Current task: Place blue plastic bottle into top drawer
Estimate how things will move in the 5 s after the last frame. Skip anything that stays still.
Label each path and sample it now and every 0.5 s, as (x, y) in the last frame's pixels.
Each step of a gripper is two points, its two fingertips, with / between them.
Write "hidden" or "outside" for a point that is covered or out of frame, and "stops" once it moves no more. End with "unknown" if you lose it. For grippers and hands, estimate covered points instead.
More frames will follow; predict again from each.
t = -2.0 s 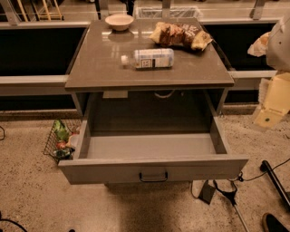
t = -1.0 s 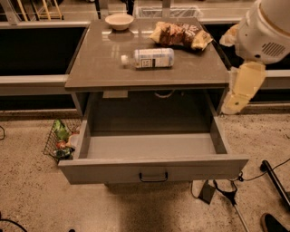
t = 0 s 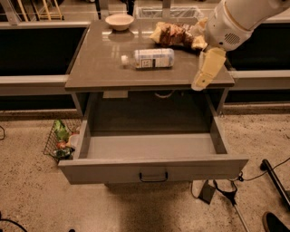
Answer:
clear plastic bottle with blue and white label: (149, 59) (149, 59) (149, 59) (149, 59) (149, 59) (149, 59) (149, 59) (149, 59) (148, 59) (146, 61) (143, 64)
robot gripper: (196, 87)/(191, 31) (189, 82)/(186, 30) (183, 76)/(182, 30) (175, 74)/(177, 31) (167, 72)/(172, 33) (159, 71)/(167, 35) (153, 71)/(161, 39) (150, 73)/(158, 43) (147, 73)/(154, 46) (145, 69)/(149, 50) (145, 68)/(145, 55)

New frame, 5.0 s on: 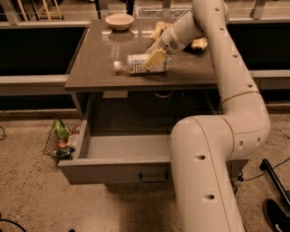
clear plastic bottle with blue and white label: (143, 64) (144, 50) (141, 43) (136, 49) (131, 56) (124, 64) (117, 72) (112, 87) (107, 101) (108, 115) (110, 129)
robot gripper: (145, 68)/(145, 55) (146, 55)/(146, 40) (143, 48)/(143, 33) (139, 54)/(140, 38) (134, 61)/(134, 45) (128, 69)/(128, 53) (121, 77)/(121, 61) (116, 91)/(116, 75) (110, 105)/(111, 90) (108, 119)/(110, 106) (110, 133)/(112, 122)

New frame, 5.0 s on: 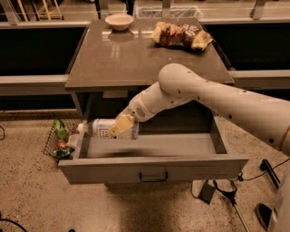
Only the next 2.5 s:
clear plastic bottle with blue and white label: (110, 129) (115, 135) (121, 140) (125, 140) (127, 141) (128, 144)
robot gripper: (110, 133)/(112, 122) (115, 138)/(117, 127) (119, 143)/(122, 133) (123, 143)/(125, 132) (124, 143)/(128, 132) (124, 144)/(129, 131)

